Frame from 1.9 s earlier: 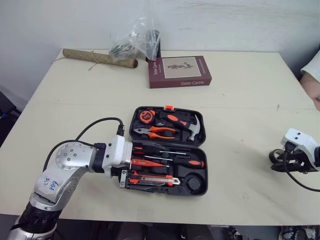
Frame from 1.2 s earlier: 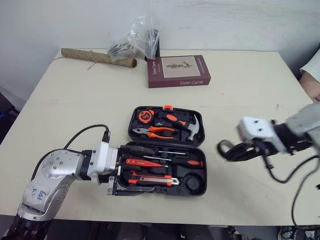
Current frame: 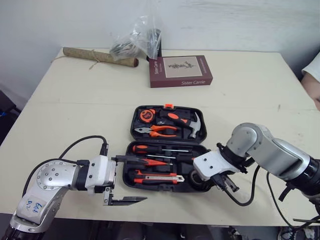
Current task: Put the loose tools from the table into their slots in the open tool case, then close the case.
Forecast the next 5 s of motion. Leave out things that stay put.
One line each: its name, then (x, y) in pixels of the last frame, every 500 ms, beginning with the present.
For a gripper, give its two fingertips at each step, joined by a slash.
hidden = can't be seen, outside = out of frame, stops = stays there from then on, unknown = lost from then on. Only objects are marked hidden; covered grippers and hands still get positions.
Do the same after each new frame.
black tape roll: (199, 179) (201, 181) (199, 180) (200, 181) (199, 180) (198, 179) (199, 178) (199, 176) (200, 173) (202, 168) (204, 163)
black tool case with orange latch: (167, 149) (169, 151) (168, 151) (169, 151) (168, 150) (167, 149) (168, 147) (168, 146) (169, 143) (170, 139) (172, 134)
left gripper: (150, 161)/(147, 198) (148, 159)/(147, 194) (147, 156)/(147, 191) (124, 146)/(129, 171) (119, 145)/(123, 154) (132, 143)/(132, 146) (136, 136)/(137, 139) (137, 129)/(138, 132) (139, 123)/(139, 126) (139, 121)/(139, 124) (139, 118)/(139, 121)
right gripper: (202, 185)/(205, 190) (204, 184)/(213, 197) (194, 183)/(197, 190) (197, 167)/(199, 170) (205, 150)/(206, 153) (201, 144)/(201, 148) (197, 139)/(197, 142) (197, 131)/(197, 135) (197, 124)/(197, 128) (199, 122)/(199, 125) (201, 119)/(201, 122)

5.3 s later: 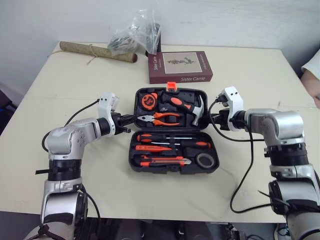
black tool case with orange latch: (173, 131) (175, 137) (177, 143) (178, 148) (176, 145) (170, 141) (168, 140) (169, 140) (169, 140) (167, 140) (166, 140)
left gripper: (139, 116)/(139, 119) (128, 118)/(128, 121) (116, 120)/(117, 123) (114, 120)/(116, 123) (145, 119)/(145, 121) (142, 132)/(143, 134) (150, 136)/(150, 138) (164, 135)/(165, 137) (178, 134)/(179, 136) (182, 133)/(183, 135) (181, 133)/(182, 135)
right gripper: (202, 117)/(202, 120) (214, 133)/(212, 138) (225, 149)/(222, 157) (228, 163)/(226, 171) (205, 164)/(205, 166) (197, 140)/(197, 143) (195, 136)/(195, 139) (199, 145)/(199, 147) (202, 154)/(202, 156) (196, 151)/(196, 153) (187, 144)/(187, 147)

